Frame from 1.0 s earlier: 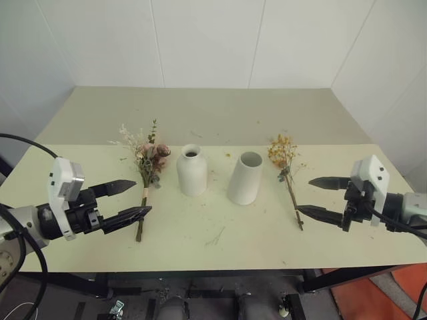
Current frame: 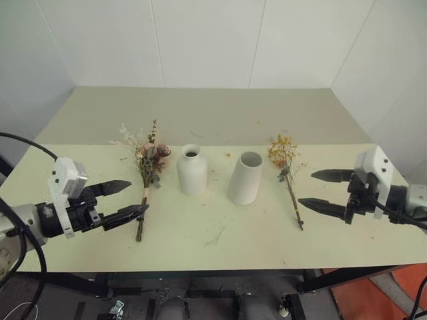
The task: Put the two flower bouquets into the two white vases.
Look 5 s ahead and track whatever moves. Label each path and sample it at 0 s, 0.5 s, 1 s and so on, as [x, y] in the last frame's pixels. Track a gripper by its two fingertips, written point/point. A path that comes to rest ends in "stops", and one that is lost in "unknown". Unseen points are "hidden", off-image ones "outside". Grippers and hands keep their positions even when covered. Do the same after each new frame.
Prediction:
pink rose bouquet: [147, 171] [147, 171] [147, 171] [150, 129] [155, 78] [173, 32] [181, 42] [189, 53] [195, 72] [198, 94] [197, 107]
left gripper: [131, 183]/[149, 206] [129, 181]/[152, 191] [133, 202]/[159, 207] [148, 166]/[166, 168] [165, 121]/[175, 120] [191, 76]/[193, 74] [195, 90]/[198, 90] [199, 105]/[203, 106] [202, 123]/[206, 126] [176, 149]/[183, 166] [160, 169]/[167, 198]
right gripper: [311, 175]/[298, 200] [303, 161]/[291, 189] [298, 160]/[286, 189] [296, 160]/[284, 190] [296, 161]/[284, 190] [294, 161]/[282, 191] [295, 162]/[282, 191] [295, 163]/[282, 192] [296, 163]/[282, 193] [297, 167]/[282, 193] [298, 172]/[282, 191]

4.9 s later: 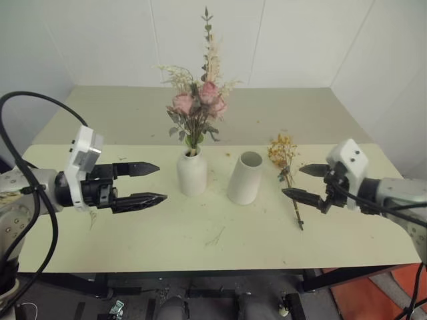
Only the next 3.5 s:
yellow flower bouquet: [287, 173] [287, 173] [288, 163] [296, 115] [303, 67] [285, 76] [270, 108] [255, 133]
left gripper: [160, 169]/[167, 197] [161, 172]/[167, 202] [163, 176]/[169, 207] [163, 174]/[168, 205] stops
right gripper: [299, 169]/[282, 190] [297, 182]/[282, 195] [293, 183]/[283, 186] [289, 143]/[282, 145] [284, 103]/[280, 104] [273, 110]/[266, 115] [271, 137]/[257, 147] [274, 159]/[256, 175]

